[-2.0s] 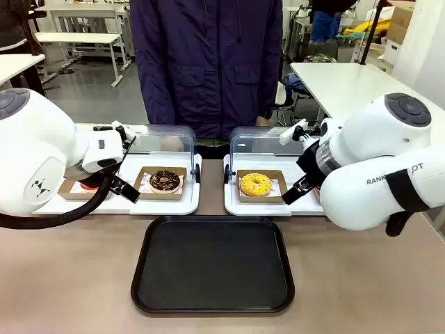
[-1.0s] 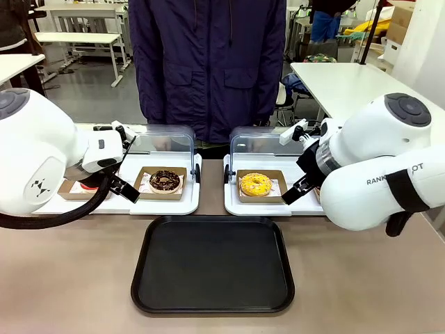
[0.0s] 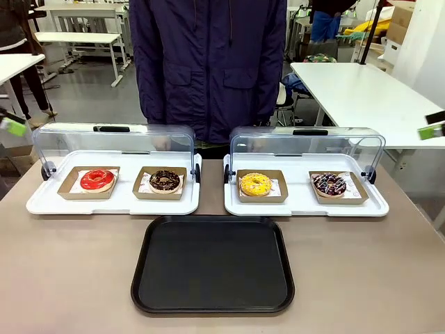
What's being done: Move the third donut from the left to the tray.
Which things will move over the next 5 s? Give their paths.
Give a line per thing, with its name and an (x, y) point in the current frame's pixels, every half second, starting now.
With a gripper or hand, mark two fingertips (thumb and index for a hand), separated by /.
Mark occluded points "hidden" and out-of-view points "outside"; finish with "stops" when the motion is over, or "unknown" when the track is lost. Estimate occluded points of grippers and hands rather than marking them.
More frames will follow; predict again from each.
hand on the right: (251, 141)/(255, 149) (251, 141)/(255, 149) (251, 141)/(255, 149) (251, 141)/(255, 149) (250, 141)/(254, 149) (250, 141)/(254, 149) (250, 141)/(254, 149) (250, 141)/(254, 149) (250, 141)/(254, 149) (252, 113)/(250, 122) (261, 109)/(261, 127)
robot's left gripper: (19, 133)/(21, 125) outside/(2, 132) outside/(8, 125) stops
robot's right gripper: (431, 120)/(425, 133) outside outside stops

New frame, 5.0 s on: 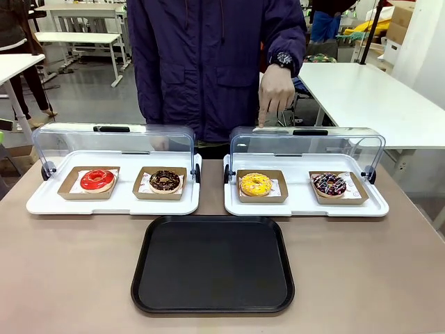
hand on the left: (168, 148)/(163, 154) (162, 147)/(157, 154) (154, 145)/(149, 152) (160, 146)/(154, 153) (166, 148)/(160, 154) (172, 148)/(166, 154) stops
robot's right gripper: outside outside outside outside outside (400, 131)/(405, 153) (327, 169)/(329, 197) (327, 168)/(329, 196) (307, 174)/(310, 199) (284, 177)/(285, 199) (275, 178)/(277, 199)

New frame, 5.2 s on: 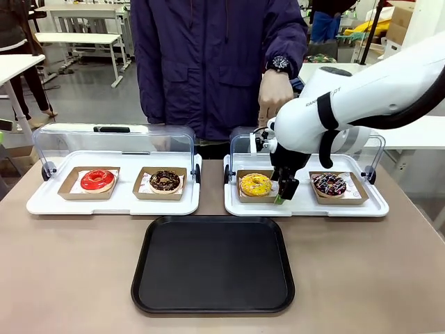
yellow sprinkled donut: (256, 184) (256, 184) (256, 184) (256, 184) (255, 184) (255, 183) (254, 182) (254, 175) (258, 168) (253, 178) (246, 193)
brown paper box with liner: (262, 186) (262, 186) (262, 186) (262, 186) (261, 186) (261, 185) (261, 184) (261, 178) (264, 172) (259, 182) (252, 196)
hand on the right: (260, 114)/(262, 134) (260, 114)/(262, 134) (260, 114)/(262, 134) (259, 114)/(261, 133) (259, 114)/(261, 133) (259, 114)/(261, 133) (251, 116)/(253, 129) (250, 137)/(254, 146) (250, 141)/(254, 149) stops
robot's right gripper: (274, 181)/(276, 202) (276, 184)/(279, 205) (276, 186)/(279, 207) (276, 198)/(277, 202) (276, 197)/(277, 204) (277, 201)/(277, 201) (277, 201)/(277, 201) (277, 192)/(277, 192) (282, 185)/(282, 185) (285, 200)/(285, 200) (274, 218)/(274, 219)

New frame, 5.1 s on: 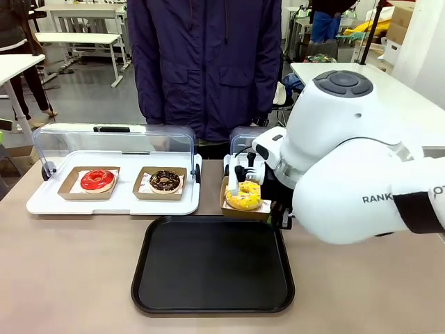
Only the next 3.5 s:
yellow sprinkled donut: (244, 196) (229, 217) (223, 228) (221, 237) (218, 246) (212, 252) stops
brown paper box with liner: (250, 199) (236, 221) (230, 230) (227, 238) (224, 246) (219, 252) stops
robot's right gripper: (270, 221)/(270, 222) (256, 243)/(256, 243) (250, 253)/(250, 253) (246, 263)/(246, 264) (244, 270)/(244, 270) (239, 276)/(239, 277) (238, 271)/(238, 283) (242, 241)/(243, 272)

